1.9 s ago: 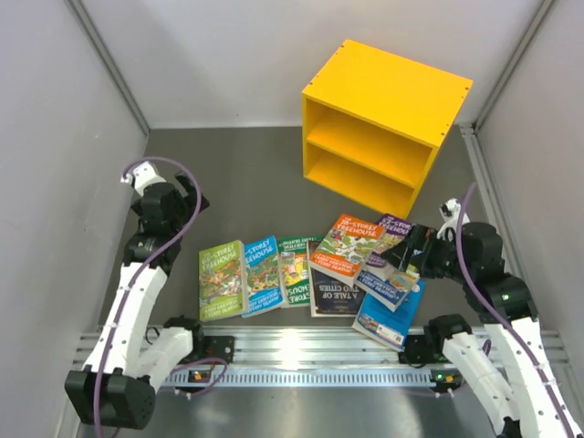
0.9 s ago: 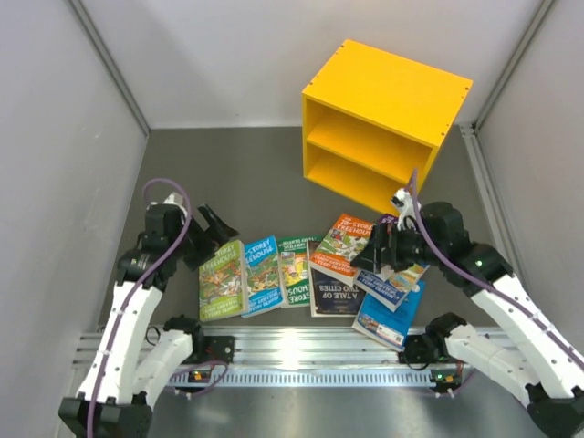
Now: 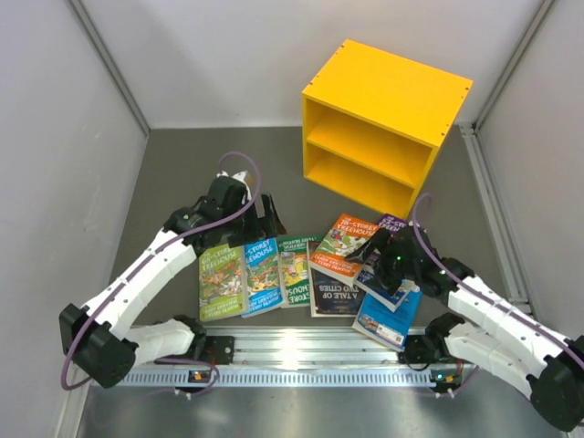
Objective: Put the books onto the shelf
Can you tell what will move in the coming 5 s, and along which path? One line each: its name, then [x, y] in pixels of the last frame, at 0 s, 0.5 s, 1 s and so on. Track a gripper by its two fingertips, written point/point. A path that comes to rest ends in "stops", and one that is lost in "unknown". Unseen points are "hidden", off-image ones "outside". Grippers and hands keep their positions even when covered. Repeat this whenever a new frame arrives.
orange Treehouse book: [346, 249] [345, 246] [344, 244] [384, 143] [435, 72] [431, 89] [426, 102] stops
robot's left gripper: [256, 240]/[285, 232] [253, 243]/[283, 239] [253, 250]/[282, 247] [251, 253]/[280, 249] [252, 250]/[281, 244] [248, 246]/[277, 240] [246, 246]/[276, 240] [250, 250]/[279, 244] [260, 253]/[289, 248] [246, 255]/[276, 251] [240, 262]/[270, 257]
robot's right gripper: [347, 258]/[365, 281] [344, 257]/[355, 271] [345, 261]/[348, 263] [348, 201]/[352, 202] [431, 106]/[436, 108] [435, 110]/[438, 114] [431, 106]/[449, 127] [432, 176]/[457, 199] [409, 231]/[428, 256] [418, 218]/[436, 242] [411, 224]/[425, 247]

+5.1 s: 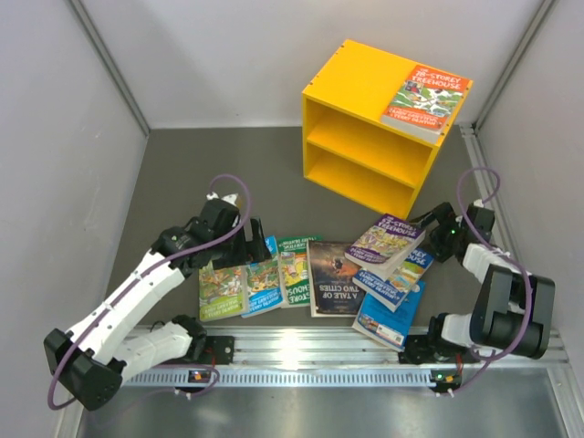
purple Treehouse book: [386, 245] [382, 245] [364, 263] [375, 178] [413, 92] [426, 93] [426, 93] [427, 90] [429, 92] stops
robot's left gripper: [239, 262]/[270, 257] [240, 261]/[271, 255] [246, 262]/[275, 256] [258, 253]/[286, 247] [255, 249]/[284, 243] [256, 250]/[285, 244] [258, 246]/[287, 241] stops
robot's right gripper: [410, 223]/[424, 245] [410, 230]/[412, 234] [385, 227]/[388, 230] [384, 133]/[387, 135] [453, 45]/[455, 49] [459, 58]/[461, 62] [457, 72]/[458, 76] [458, 71]/[459, 75] [456, 68]/[460, 79] [457, 58]/[467, 81] [459, 82]/[475, 106]

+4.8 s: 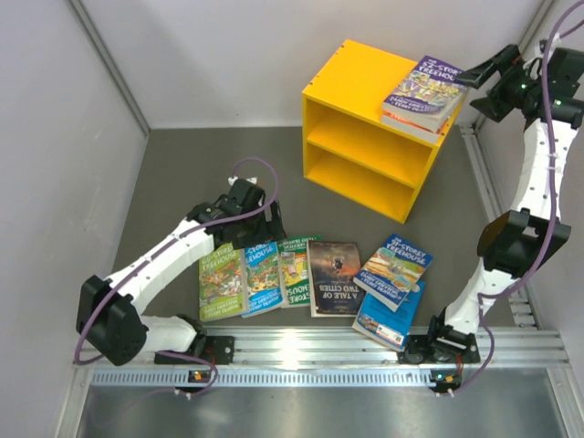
light blue Treehouse book: [261, 276] [261, 276] [261, 276] [261, 276] [261, 276] [261, 276] [261, 276] [261, 276] [263, 276] [270, 275] [303, 265]
robot's left gripper: [256, 244]/[285, 238] [254, 246]/[283, 240] [256, 248]/[285, 242] [255, 250]/[284, 244] [254, 250]/[283, 244] [255, 252]/[284, 246] [263, 259]/[292, 254] [254, 258]/[284, 256] [271, 277]/[278, 277] [275, 268]/[280, 268] [311, 254]/[317, 255]
robot's right gripper: [456, 78]/[471, 101] [468, 90]/[486, 114] [457, 98]/[471, 121] [464, 104]/[467, 109] [466, 96]/[468, 101] [459, 84]/[473, 110] [459, 108]/[482, 130] [400, 209]/[422, 221] [397, 223]/[422, 233] [379, 239]/[397, 245] [362, 253]/[379, 258]

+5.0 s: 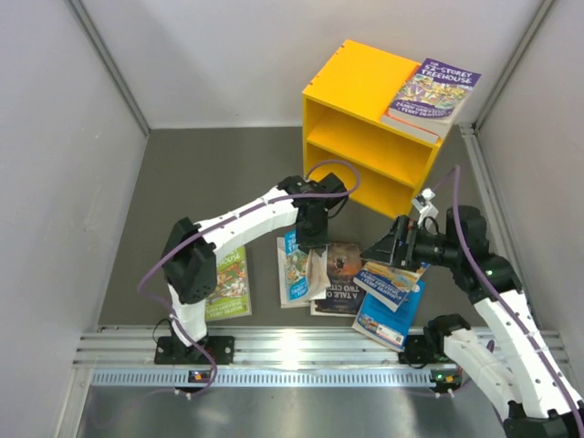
light blue Treehouse book: [306, 265] [318, 270] [327, 276] [333, 282] [333, 282] [334, 282] [334, 275] [317, 244] [323, 228] [329, 212] [332, 203]
robot's left gripper: [313, 254]/[319, 254] [352, 231]/[358, 231] [336, 280]/[369, 284] [304, 261]/[338, 259] [283, 288]/[314, 285] [307, 287]/[325, 284] [310, 278]/[315, 277] [299, 251]/[305, 249] [311, 237]/[316, 234] [313, 218]/[316, 214] [315, 211]/[316, 206]
robot's right gripper: [361, 254]/[377, 259] [361, 252]/[380, 255] [364, 266]/[383, 270] [357, 286]/[374, 296] [353, 283]/[369, 295] [350, 282]/[366, 293] [350, 282]/[366, 292] [344, 266]/[357, 280] [336, 253]/[346, 268] [337, 235]/[342, 252] [339, 227]/[339, 245]

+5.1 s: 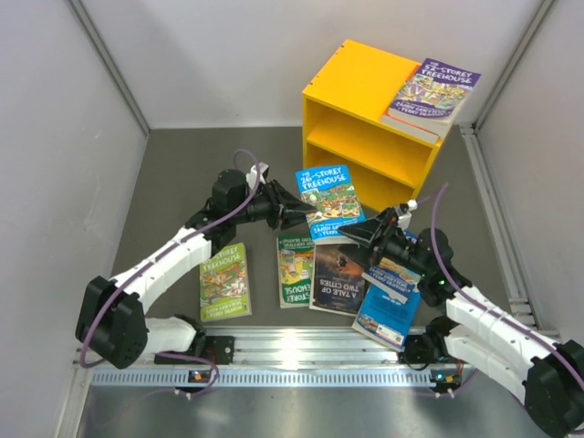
light blue Treehouse book: [330, 203] [327, 213] [324, 216] [323, 223] [331, 222] [347, 204] [361, 181] [390, 169] [399, 157] [402, 148] [401, 148]
robot's left gripper: [314, 213]/[316, 208] [310, 223]/[312, 219] [304, 226]/[308, 222] [303, 231]/[307, 227] [303, 239]/[310, 235] [326, 199]/[328, 198] [314, 206]/[315, 205] [299, 228]/[299, 228] [294, 237]/[294, 237] [290, 247]/[290, 246] [286, 248]/[286, 248]
robot's right gripper: [339, 229]/[339, 246] [338, 238]/[339, 243] [341, 246]/[343, 251] [341, 249]/[342, 252] [351, 244]/[353, 246] [360, 227]/[363, 230] [372, 199]/[376, 201] [400, 188]/[403, 192] [408, 176]/[408, 182] [411, 166]/[410, 171] [406, 155]/[406, 185]

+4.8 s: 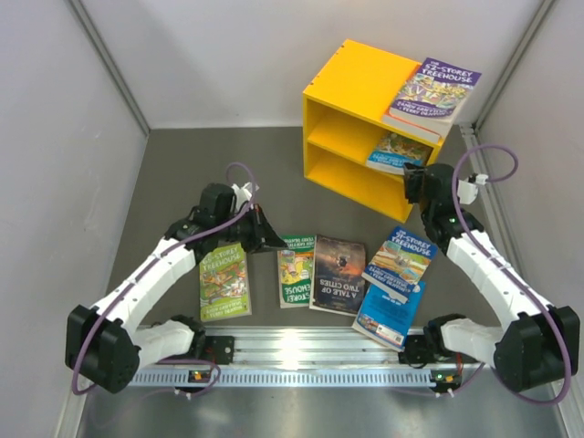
lime green Treehouse book: [224, 282] [224, 282] [224, 282] [224, 282] [224, 282] [225, 282] [228, 282] [235, 285] [250, 285] [267, 274] [284, 262]
robot's left gripper: [287, 246]/[287, 246] [284, 254]/[284, 254] [280, 278]/[302, 270] [269, 281]/[297, 277] [197, 261]/[227, 248] [188, 280]/[213, 260] [196, 278]/[219, 258] [215, 285]/[232, 262] [222, 285]/[238, 260] [230, 255]/[243, 232] [243, 229]/[260, 210]
robot's right gripper: [408, 164]/[408, 172] [395, 156]/[401, 185] [337, 227]/[359, 243] [342, 260]/[369, 274] [346, 272]/[373, 285] [299, 250]/[326, 257] [241, 263]/[268, 259] [236, 274]/[253, 275] [255, 271]/[260, 272] [276, 229]/[281, 231] [303, 230]/[308, 233]

